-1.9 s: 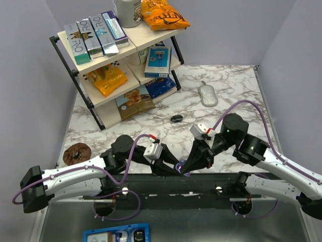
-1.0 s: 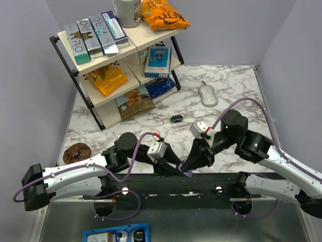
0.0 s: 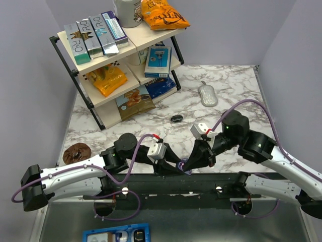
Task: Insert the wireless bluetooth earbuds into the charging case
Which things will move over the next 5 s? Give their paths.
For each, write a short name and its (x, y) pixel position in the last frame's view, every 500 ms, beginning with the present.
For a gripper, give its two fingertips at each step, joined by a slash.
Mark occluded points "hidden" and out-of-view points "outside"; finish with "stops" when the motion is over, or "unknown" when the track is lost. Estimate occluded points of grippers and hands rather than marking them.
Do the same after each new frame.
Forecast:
purple charging case: (184, 167) (180, 164) (173, 162) (163, 162) (160, 163) (159, 163) (159, 163) (157, 160) (157, 157) stops
purple earbud: (182, 166) (180, 166) (175, 165) (165, 166) (162, 166) (162, 166) (161, 166) (160, 162) stops
robot's left gripper: (187, 167)/(185, 173) (181, 164)/(181, 170) (173, 163)/(173, 169) (163, 163)/(163, 169) (160, 163)/(160, 170) (160, 164)/(161, 170) (160, 164)/(160, 170) (158, 161)/(159, 167) (157, 158)/(158, 164) stops
robot's right gripper: (183, 168)/(183, 168) (183, 160)/(183, 160) (184, 127)/(184, 127) (179, 136)/(179, 136) (170, 139)/(170, 139) (167, 138)/(167, 138) (167, 140)/(167, 138) (160, 130)/(164, 127) (164, 139)/(168, 138) stops

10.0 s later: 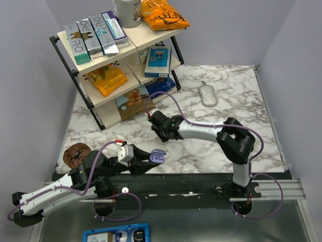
purple charging case: (157, 156) (158, 156) (158, 156) (156, 154) (154, 149) (168, 149) (178, 151) (181, 154) (181, 157) (182, 160) (183, 160)
purple earbud: (160, 160) (161, 160) (161, 160) (159, 157) (157, 151) (170, 152) (180, 154) (183, 156) hidden hidden hidden
purple earbud: hidden hidden hidden hidden (171, 132) (178, 150) (182, 161) stops
robot's left gripper: (158, 158)/(159, 163) (159, 158)/(160, 163) (159, 158)/(160, 163) (158, 157)/(160, 163) (155, 150)/(157, 155) (168, 148)/(170, 154) (180, 153)/(180, 159) (182, 155)/(183, 161) (183, 159)/(183, 165) (185, 160)/(184, 166) (186, 161)/(185, 167)
robot's right gripper: (163, 137)/(165, 135) (164, 136)/(165, 135) (165, 135)/(165, 135) (166, 133)/(166, 133) (170, 133)/(170, 133) (183, 160)/(183, 160) (185, 163)/(185, 163) (183, 162)/(183, 162) (182, 161)/(182, 161) (182, 164)/(182, 164) (182, 165)/(182, 165)

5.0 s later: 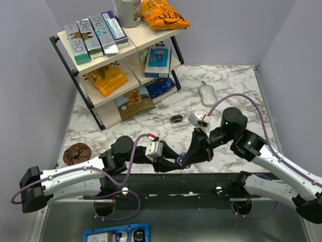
purple charging case: (183, 160) (183, 161) (183, 160) (182, 158) (182, 156) (181, 157) (181, 155) (181, 152) (181, 150) (180, 147) (171, 133)
purple earbud: hidden hidden hidden hidden hidden (185, 160) (184, 159) (184, 155) (184, 152) hidden hidden
purple earbud: (181, 161) (181, 161) (180, 160) (179, 158) (179, 157) (179, 157) (178, 156) (178, 153) (178, 151) hidden hidden
robot's left gripper: (186, 161)/(185, 167) (185, 161)/(184, 167) (185, 160)/(184, 167) (184, 158)/(184, 165) (184, 157)/(184, 164) (184, 157)/(183, 164) (183, 156)/(183, 163) (182, 152)/(182, 158) (182, 149)/(183, 155) (181, 145)/(183, 151) (167, 128)/(171, 129)
robot's right gripper: (182, 165)/(182, 165) (182, 165)/(182, 165) (181, 162)/(181, 162) (181, 159)/(181, 159) (182, 160)/(181, 157) (184, 154)/(183, 150) (189, 137)/(190, 133) (183, 135)/(185, 131) (183, 140)/(184, 136) (185, 135)/(188, 130) (192, 122)/(198, 120)

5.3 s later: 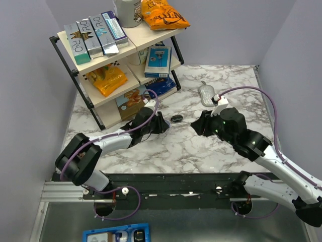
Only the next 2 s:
purple charging case: (165, 125) (166, 127) (164, 128) (161, 129) (159, 129)
robot's left gripper: (165, 125)/(169, 126) (165, 128)/(169, 128) (161, 128)/(169, 128) (146, 130)/(156, 130) (131, 124)/(147, 122)
robot's right gripper: (192, 124)/(198, 122) (192, 125)/(199, 123) (193, 126)/(199, 124) (193, 127)/(199, 125) (198, 127)/(205, 126)

